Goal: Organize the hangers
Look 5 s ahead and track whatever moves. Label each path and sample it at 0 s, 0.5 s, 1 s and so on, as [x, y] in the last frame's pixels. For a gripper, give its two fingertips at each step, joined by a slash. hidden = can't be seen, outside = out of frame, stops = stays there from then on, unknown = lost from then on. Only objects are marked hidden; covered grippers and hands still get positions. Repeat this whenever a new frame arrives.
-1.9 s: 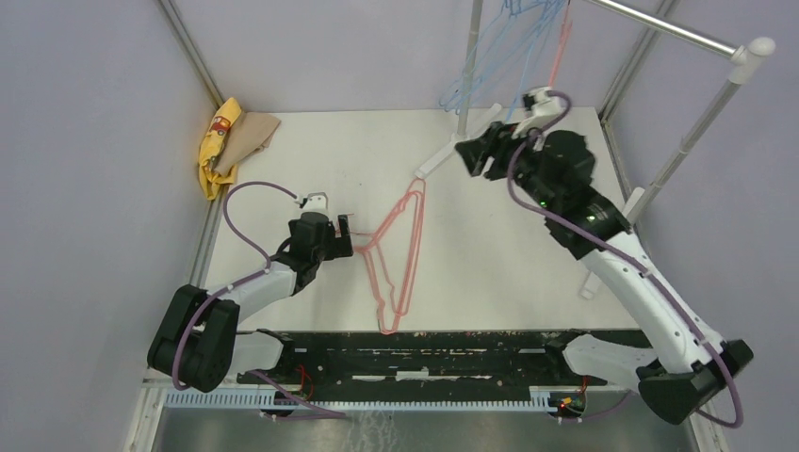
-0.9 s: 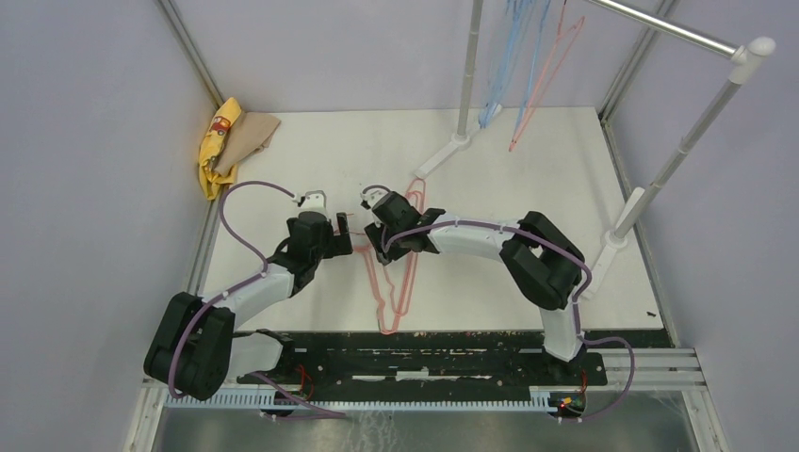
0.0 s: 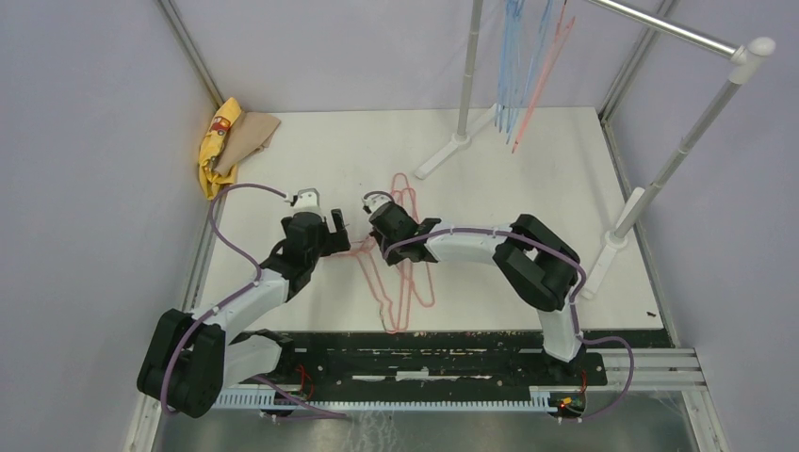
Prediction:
pink wire hanger: [403, 240] [430, 210] [492, 217] [543, 231] [565, 203] [559, 119] [564, 89] [574, 73] [578, 63] [571, 64] [566, 67]
robot's right gripper: [389, 253]/[389, 253] [427, 207]/[427, 207] [488, 214]/[488, 214] [535, 233]/[535, 233] [565, 207]/[565, 207] [551, 126]/[551, 126] [557, 101]/[557, 101] [570, 79]/[570, 79] [577, 69]/[577, 69] [568, 71]/[574, 73] [572, 93]/[599, 103]

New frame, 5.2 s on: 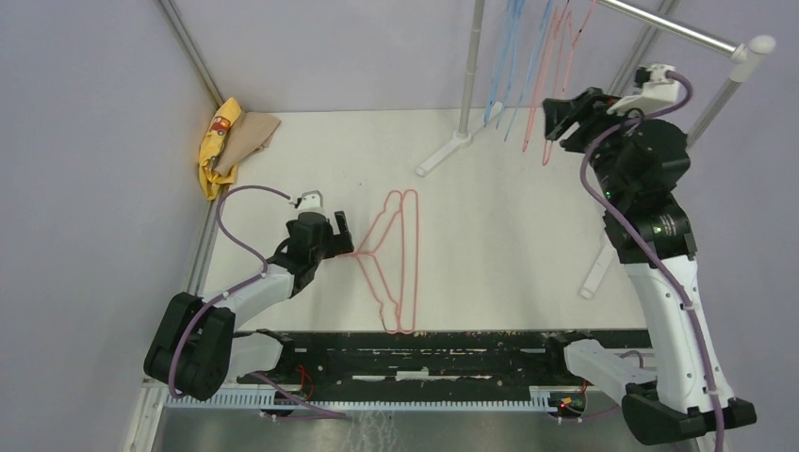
pink wire hanger: [393, 260] [393, 260] [393, 260] [393, 260] [393, 256] [412, 239] [435, 206] [465, 175] [540, 141] [586, 152] [564, 149]
robot's left gripper: [318, 240]/[349, 235] [305, 229]/[336, 219] [295, 231]/[325, 219] [294, 233]/[324, 220] stops
robot's right gripper: [542, 100]/[569, 104] [403, 202]/[422, 192] [383, 264]/[395, 255] [378, 271]/[386, 264] [380, 265]/[380, 265] [409, 237]/[409, 237] [424, 216]/[424, 216] [458, 165]/[458, 165] [531, 158]/[531, 158] [579, 165]/[579, 165] [552, 159]/[552, 159]

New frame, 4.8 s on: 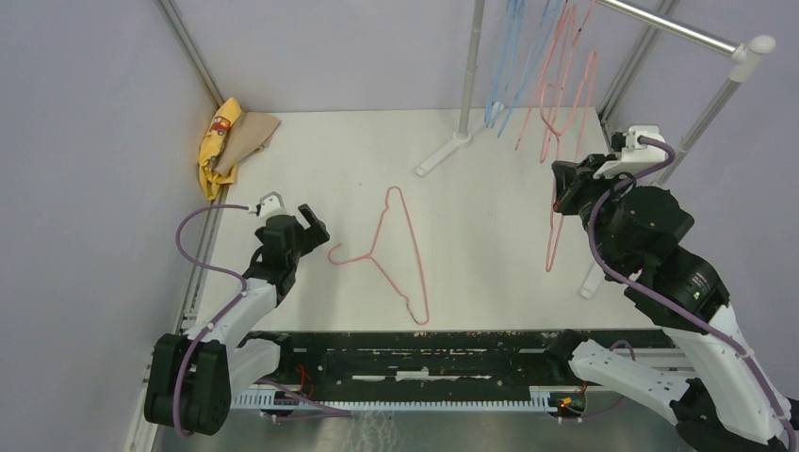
pink wire hanger: [563, 71] [560, 69] [568, 60] [572, 50] [574, 52] [567, 62] [552, 68] [566, 58] [554, 67] [563, 65] [553, 69]
pink wire hanger: [567, 152] [558, 141] [528, 195] [493, 268] [475, 277] [464, 283] [464, 283] [462, 288] [470, 273] [479, 238] [549, 193]
robot's right gripper: [556, 160]/[556, 160] [546, 153]/[546, 153] [549, 139]/[549, 139] [537, 142]/[563, 144] [480, 227]/[509, 224] [446, 292]/[469, 282] [438, 292]/[452, 284] [440, 285]/[440, 285] [451, 267]/[451, 267] [459, 232]/[459, 232] [523, 191]/[523, 191]

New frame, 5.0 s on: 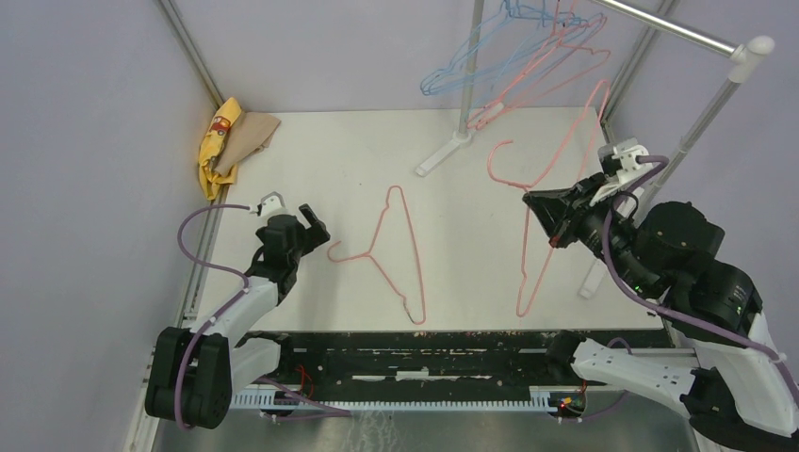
pink wire hanger: [553, 69] [556, 66] [560, 63] [564, 59] [559, 62] [563, 60] [565, 56] [561, 57] [557, 60] stops
pink wire hanger: [551, 192] [541, 162] [538, 131] [550, 103] [580, 83] [594, 70] [598, 70] [593, 67] [584, 67] stops
robot's right gripper: [522, 192]/[522, 192] [513, 156]/[513, 156] [513, 125]/[513, 125] [533, 92]/[533, 92] [573, 63]/[573, 63] [601, 47]/[601, 47] [607, 53]/[607, 53] [605, 66]/[612, 71] [603, 81]/[622, 93] [421, 178]/[440, 170] [386, 271]/[398, 260]

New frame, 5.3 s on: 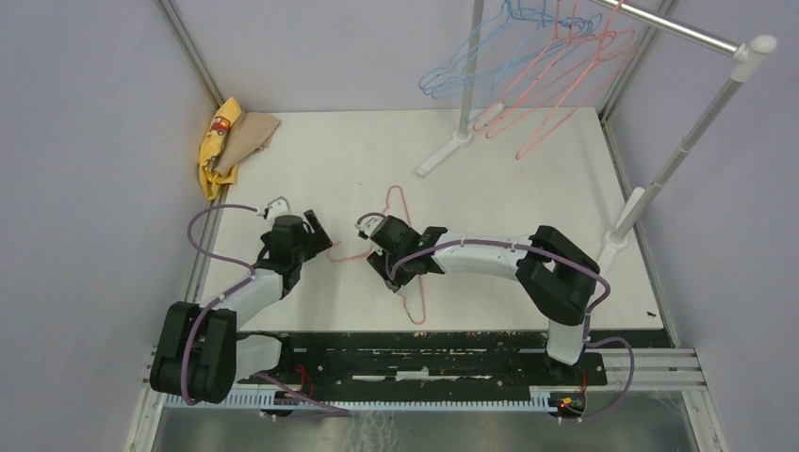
pink wire hanger: [584, 72] [588, 70] [591, 76] [589, 77] [590, 77] [592, 78] [587, 79] [586, 79] [586, 79] [565, 71] [551, 64]
pink wire hanger: [390, 255] [386, 256] [400, 248] [422, 226] [435, 180] [504, 121] [550, 124] [581, 133] [569, 133] [544, 120] [534, 114]
robot's right gripper: [389, 285]/[400, 275] [386, 293]/[393, 286] [397, 285]/[397, 285] [438, 252]/[438, 252] [429, 231]/[429, 231] [493, 177]/[493, 177] [535, 182]/[535, 182] [552, 192]/[552, 192] [540, 188]/[540, 188] [518, 178]/[518, 178] [499, 164]/[499, 164]

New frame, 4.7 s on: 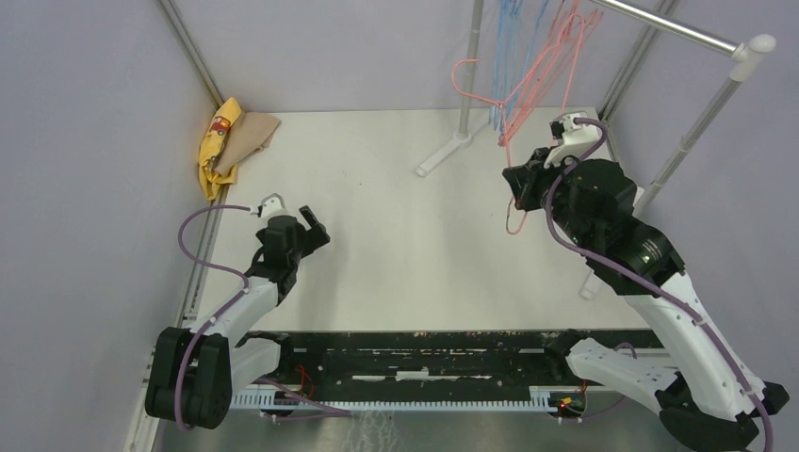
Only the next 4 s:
pink wire hanger: [531, 112] [537, 115] [532, 116] [561, 91] [585, 72] [602, 68] [591, 65] [588, 66] [584, 68]
robot's left gripper: [294, 241]/[322, 226] [293, 242]/[322, 227] [294, 242]/[322, 227] [294, 244]/[322, 230] [294, 246]/[322, 231] [292, 246]/[321, 231] [293, 246]/[321, 231] [302, 248]/[330, 235] [310, 241]/[340, 232]
robot's right gripper: [505, 169]/[505, 169] [514, 170]/[514, 170] [508, 161]/[508, 161] [531, 132]/[531, 132] [560, 105]/[560, 105] [575, 106]/[575, 106] [558, 115]/[581, 133] [487, 189]/[517, 194] [442, 233]/[473, 225]

